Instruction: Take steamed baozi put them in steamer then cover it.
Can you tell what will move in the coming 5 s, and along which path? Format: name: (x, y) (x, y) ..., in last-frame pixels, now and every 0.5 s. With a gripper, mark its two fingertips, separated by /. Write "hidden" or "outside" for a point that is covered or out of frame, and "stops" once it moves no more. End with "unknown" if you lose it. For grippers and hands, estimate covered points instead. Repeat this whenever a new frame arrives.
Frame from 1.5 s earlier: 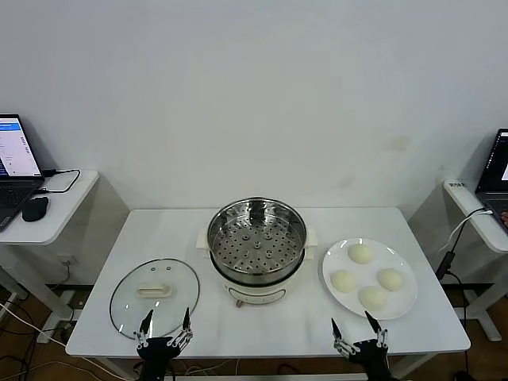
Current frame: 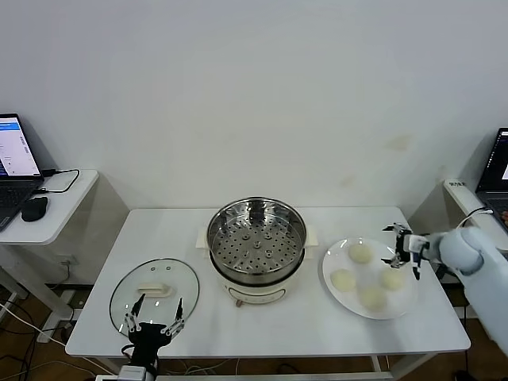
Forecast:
white baozi: (360, 253) (360, 253) (360, 253) (360, 253) (362, 244) (346, 208) (300, 199) (262, 213) (252, 220) stops
robot's left gripper: (144, 294)/(180, 299) (138, 295)/(175, 299) (135, 295)/(172, 299) (134, 294)/(171, 298) (137, 293)/(174, 297) (134, 290)/(171, 294) (129, 288)/(166, 292) (124, 285)/(162, 288) (123, 284)/(162, 287) stops
robot's right gripper: (382, 233)/(381, 260) (372, 241)/(376, 267) (366, 244)/(369, 267) (364, 246)/(367, 261) (366, 233)/(368, 249) (346, 191)/(348, 208) (292, 189)/(299, 206) (254, 209)/(267, 221) (247, 214)/(263, 223) (249, 211)/(273, 222) (270, 187)/(291, 209)

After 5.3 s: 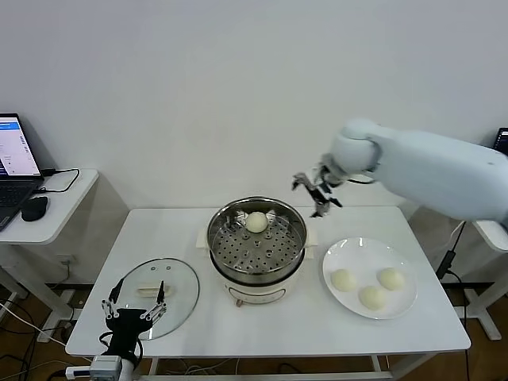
white baozi: (343, 280) (343, 280) (343, 280) (343, 280) (343, 280) (344, 279) (349, 247) (310, 237) (259, 235) (236, 238) (233, 241)
robot's right gripper: (310, 195)/(324, 223) (362, 232)/(370, 263) (369, 259)/(377, 289) (352, 266)/(358, 294) (344, 269)/(350, 293) (346, 271)/(349, 289) (354, 237)/(356, 254) (302, 200)/(303, 219) (250, 222)/(250, 240) (238, 231)/(237, 249) (245, 216)/(244, 244)

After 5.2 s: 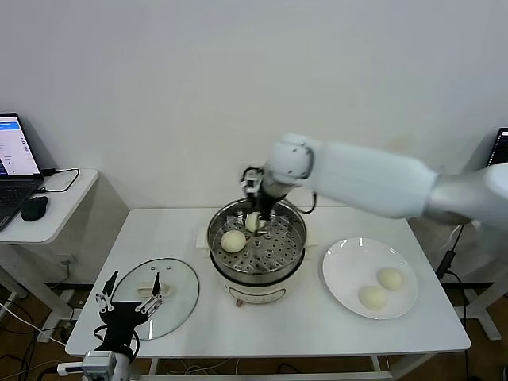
white baozi: (372, 298) (372, 298) (372, 298) (372, 298) (372, 298) (372, 294) (360, 271) (325, 229) (291, 228) (257, 254) (255, 260)
robot's left gripper: (116, 271)/(157, 273) (120, 274)/(161, 277) (122, 277)/(163, 280) (121, 280)/(161, 282) (119, 278)/(159, 280) (118, 277)/(159, 279) (118, 274)/(159, 276) (116, 272)/(158, 274) (109, 270)/(151, 271) (105, 271)/(147, 271) (105, 271)/(147, 270)
robot's right gripper: (263, 207)/(264, 235) (338, 224)/(346, 254) (376, 263)/(387, 293) (382, 284)/(392, 313) (375, 285)/(383, 313) (373, 289)/(378, 308) (375, 257)/(379, 275) (335, 203)/(340, 222) (273, 223)/(285, 240) (252, 249)/(269, 260) (246, 256)/(270, 266)

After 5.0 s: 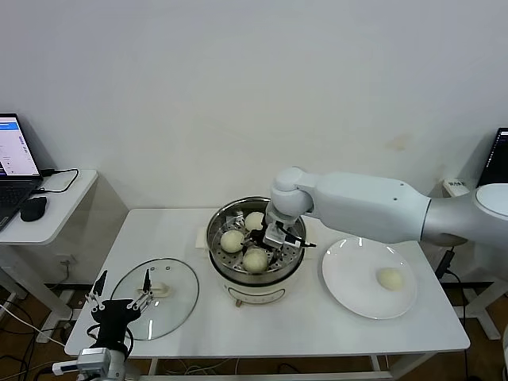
white baozi: (390, 279) (390, 279) (390, 279) (390, 279) (390, 279) (390, 278) (386, 273) (369, 248) (351, 223) (304, 220) (278, 230)
robot's right gripper: (246, 256)/(270, 266) (255, 228)/(281, 246) (318, 199)/(330, 228) (379, 232)/(386, 261) (399, 259)/(407, 287) (393, 265)/(400, 292) (390, 269)/(395, 290) (389, 261)/(393, 279) (362, 217)/(365, 236) (301, 205)/(301, 225) (278, 223)/(278, 242)

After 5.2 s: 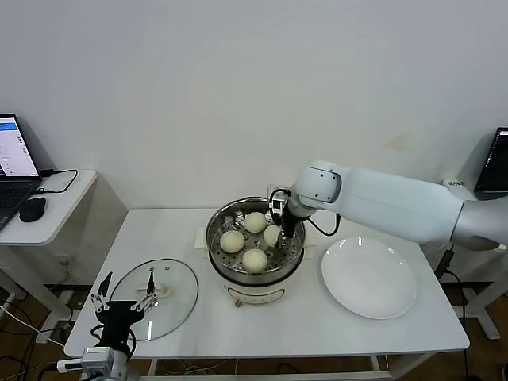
glass lid with cream handle: (154, 299) (154, 299) (154, 299) (154, 299) (154, 299) (154, 299) (154, 299) (154, 299) (151, 295) (142, 286) (129, 268)
robot's left gripper: (111, 272)/(151, 272) (111, 272)/(151, 272) (108, 271)/(148, 271) (111, 276)/(151, 275) (105, 274)/(144, 278) (123, 278)/(141, 296) (140, 281)/(144, 301) (151, 266)/(153, 284) (152, 265)/(154, 277) (147, 264)/(148, 266) (127, 246)/(128, 248)
robot's right gripper: (280, 228)/(279, 246) (284, 228)/(282, 251) (290, 207)/(284, 235) (302, 187)/(283, 213) (355, 214)/(326, 228) (425, 281)/(391, 282) (449, 309)/(413, 305) (453, 321)/(416, 316) (448, 324)/(412, 319) (440, 321)/(405, 318) (433, 318)/(397, 317)

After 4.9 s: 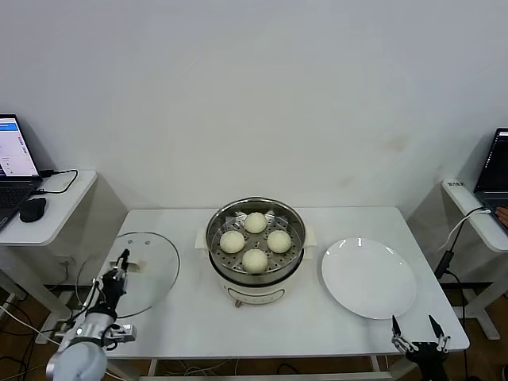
glass lid with cream handle: (128, 275) (140, 244) (188, 227) (230, 221) (244, 226) (253, 230) (254, 232) stops
robot's left gripper: (132, 252)/(132, 254) (130, 217)/(131, 219) (180, 198)/(181, 200) (231, 191)/(232, 193) (254, 195)/(254, 197) (255, 201)/(255, 203) (258, 206)/(258, 208) (259, 207)/(259, 209) (259, 209)/(259, 211) (257, 206)/(259, 221) (230, 213)/(246, 236)
robot's right gripper: (435, 319)/(399, 317) (423, 314)/(388, 314) (416, 308)/(381, 309) (409, 305)/(374, 307) (403, 309)/(369, 312) (398, 310)/(365, 314) (395, 311)/(362, 316) (393, 312)/(360, 317) (391, 313)/(358, 318) stops

